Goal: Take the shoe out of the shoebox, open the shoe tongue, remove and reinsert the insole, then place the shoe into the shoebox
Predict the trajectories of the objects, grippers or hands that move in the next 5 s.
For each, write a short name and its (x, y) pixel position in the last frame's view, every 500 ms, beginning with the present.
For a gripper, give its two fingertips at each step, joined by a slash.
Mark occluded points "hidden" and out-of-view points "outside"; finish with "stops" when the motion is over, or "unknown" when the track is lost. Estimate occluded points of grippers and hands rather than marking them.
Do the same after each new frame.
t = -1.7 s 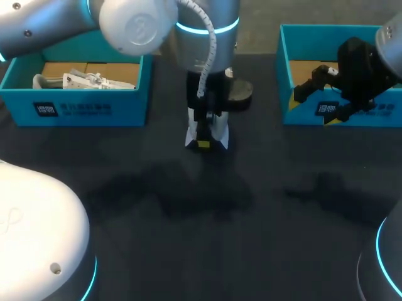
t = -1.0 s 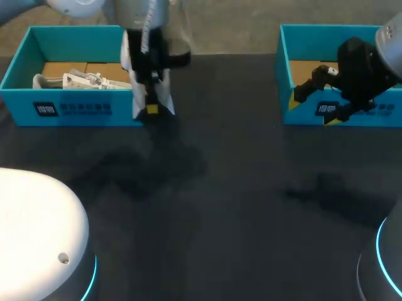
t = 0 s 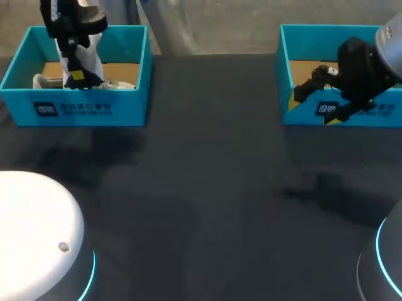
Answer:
white and beige sneaker: (82, 45) (69, 40) (56, 34) (44, 29) (40, 22) (38, 18) (42, 18) (49, 20) (57, 22) (62, 27) (66, 35)
robot's left gripper: (80, 74)/(80, 78) (79, 74)/(79, 78) (61, 64)/(61, 67) (34, 53)/(33, 57) (28, 42)/(28, 45) (35, 40)/(34, 42) (35, 39)/(34, 41) (14, 37)/(10, 39) (11, 31)/(6, 32) (10, 30)/(4, 30) (15, 33)/(9, 32)

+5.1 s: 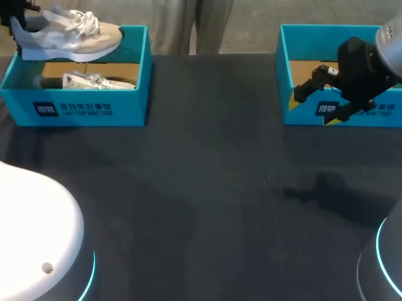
white and beige sneaker: (67, 36) (73, 42) (79, 47) (84, 50) (89, 54) (91, 59) (94, 63) stops
robot's left gripper: (16, 34)/(11, 33) (24, 38)/(19, 36) (31, 44)/(26, 42) (38, 46)/(34, 45) (44, 52)/(39, 51) (49, 59)/(44, 58) (52, 64)/(48, 63) (55, 67)/(46, 65) (65, 57)/(38, 53) (57, 39)/(29, 38) (51, 38)/(21, 36)

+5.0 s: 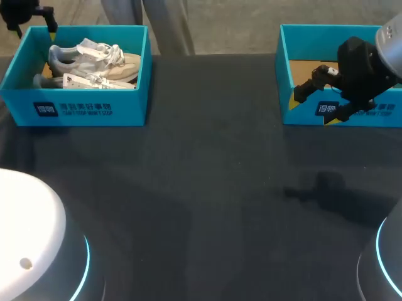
white sneaker with black logo: (84, 92) (84, 92) (84, 92) (84, 92) (84, 92) (84, 92) (84, 92) (85, 92) (82, 80) (72, 66) (61, 48)
robot's left gripper: (51, 38)/(21, 36) (51, 44)/(22, 42) (48, 58)/(19, 56) (50, 72)/(21, 69) (51, 81)/(22, 79) (52, 90)/(25, 89) (49, 95)/(32, 94) (43, 95)/(36, 94) (37, 87)/(32, 86) (23, 67)/(19, 66) (10, 47)/(6, 46)

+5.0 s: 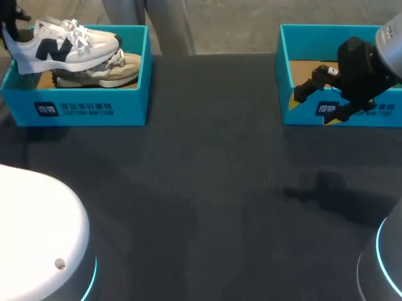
white sneaker with black logo: (61, 48) (68, 50) (75, 53) (84, 57) (102, 64) (126, 80) (149, 107) (167, 130) (175, 137) (177, 137) (187, 168)
robot's left gripper: (10, 47)/(6, 46) (9, 45)/(5, 44) (11, 47)/(7, 46) (31, 52)/(27, 51) (49, 58)/(45, 56) (75, 66)/(71, 64) (92, 93)/(88, 91) (109, 113)/(104, 110) (118, 118)/(113, 116) (118, 118)/(113, 116) (133, 148)/(129, 146)

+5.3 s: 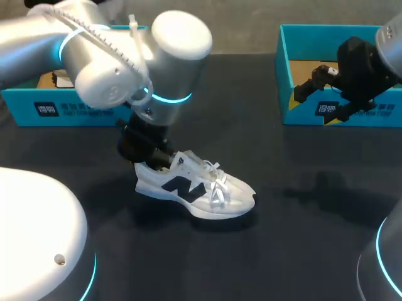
white sneaker with black logo: (194, 187) (192, 193) (190, 199) (187, 197) (178, 191) stops
robot's left gripper: (138, 162)/(133, 159) (137, 174)/(133, 172) (143, 178)/(130, 172) (145, 168)/(112, 162) (125, 161)/(91, 164) (123, 161)/(89, 166) (125, 160)/(92, 165) (118, 146)/(84, 154) (96, 140)/(66, 160) (85, 142)/(58, 166) (86, 142)/(58, 165)

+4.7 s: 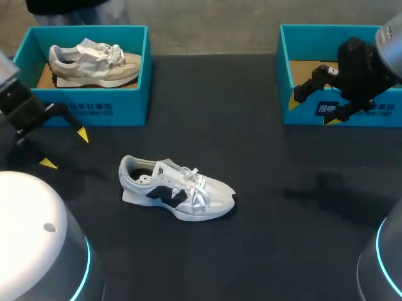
robot's left gripper: (86, 142)/(58, 165) (86, 142)/(58, 165) (77, 140)/(54, 168) (70, 145)/(58, 175) (77, 155)/(70, 183) (79, 157)/(72, 185) (79, 157)/(72, 185) (77, 153)/(73, 179) (79, 152)/(77, 178) (79, 153)/(77, 179) (92, 158)/(85, 185)

